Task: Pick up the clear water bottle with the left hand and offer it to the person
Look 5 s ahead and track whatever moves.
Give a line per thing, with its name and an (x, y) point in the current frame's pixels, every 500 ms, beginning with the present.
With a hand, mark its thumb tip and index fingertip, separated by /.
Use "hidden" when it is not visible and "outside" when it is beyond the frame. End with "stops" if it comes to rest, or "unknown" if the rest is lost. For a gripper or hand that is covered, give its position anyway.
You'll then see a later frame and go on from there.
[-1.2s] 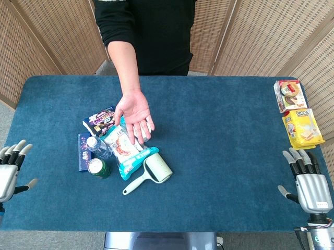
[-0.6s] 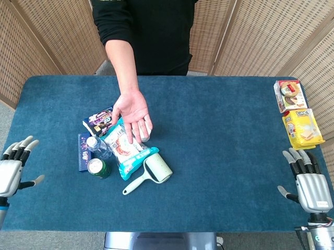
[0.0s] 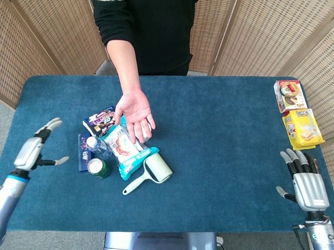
clear water bottle: (99, 148) (99, 148) (99, 148) (99, 148) (98, 147) (95, 144) (96, 144) (104, 130) (117, 114) (121, 118) (123, 120)
left robot hand: (68, 158)/(62, 122) (93, 159)/(92, 122) (104, 156)/(103, 122) (108, 154)/(108, 122) (108, 149)/(107, 128) (106, 144)/(103, 137) (108, 146)/(106, 137) (119, 135)/(116, 124) (133, 120)/(130, 109) (127, 125)/(122, 98) (113, 128)/(106, 77)
human hand: (116, 124)/(134, 143) (116, 124)/(134, 143) (115, 124)/(133, 142) (116, 124)/(133, 142) (115, 125)/(132, 143) (114, 126)/(131, 144) (112, 127)/(129, 145) (108, 126)/(123, 144) (106, 122)/(119, 139) (110, 119)/(122, 134) (111, 118)/(123, 132)

